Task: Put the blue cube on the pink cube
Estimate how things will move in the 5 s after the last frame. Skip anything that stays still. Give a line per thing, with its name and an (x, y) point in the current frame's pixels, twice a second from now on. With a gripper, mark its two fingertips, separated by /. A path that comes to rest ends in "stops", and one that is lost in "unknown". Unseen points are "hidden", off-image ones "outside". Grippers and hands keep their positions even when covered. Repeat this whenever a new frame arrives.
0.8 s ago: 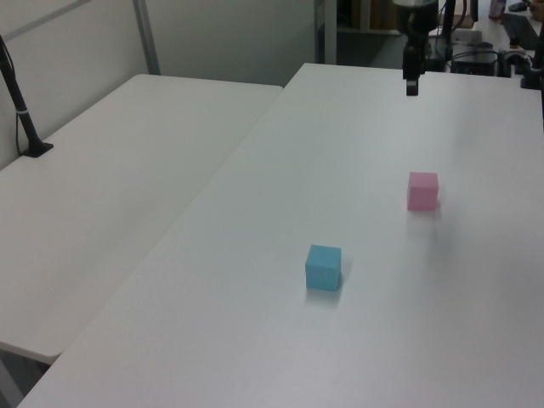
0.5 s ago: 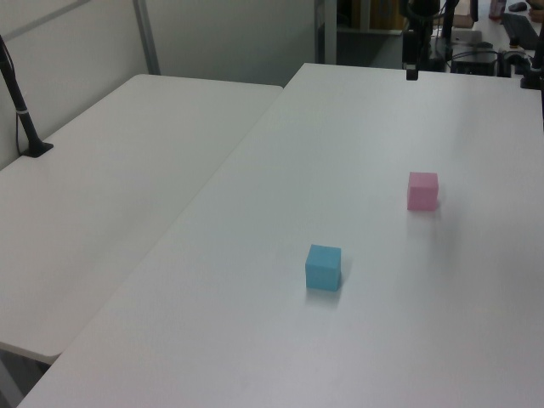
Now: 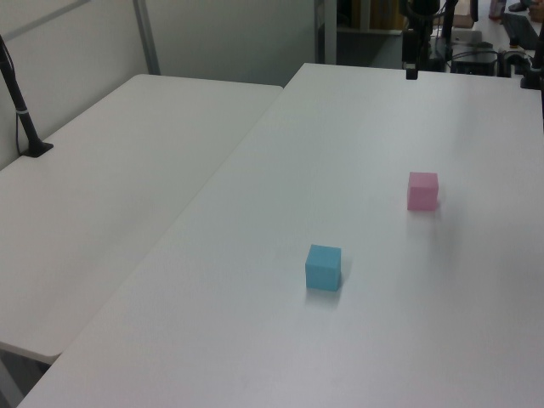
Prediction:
blue cube: (323, 268) (323, 268) (323, 268) (323, 268) (320, 269) (319, 269) (319, 269) (319, 269) (311, 261) (348, 186) (387, 145)
gripper: (423, 61)/(413, 79) (417, 72)/(408, 88) (368, 134)/(359, 152) (346, 199)/(340, 224) (330, 234)/(322, 263) (325, 227)/(316, 255) (326, 233)/(318, 262) (330, 248)/(324, 278) (325, 255)/(320, 273) (340, 165)/(333, 180) (407, 133)/(405, 146)

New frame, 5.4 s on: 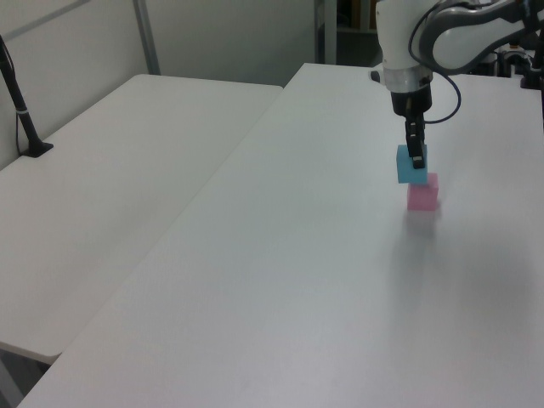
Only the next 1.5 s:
blue cube: (412, 164) (419, 162) (423, 166) (427, 166)
gripper: (421, 154)/(421, 167) (428, 154)/(428, 166) (431, 156)/(431, 169) (432, 134)/(431, 155)

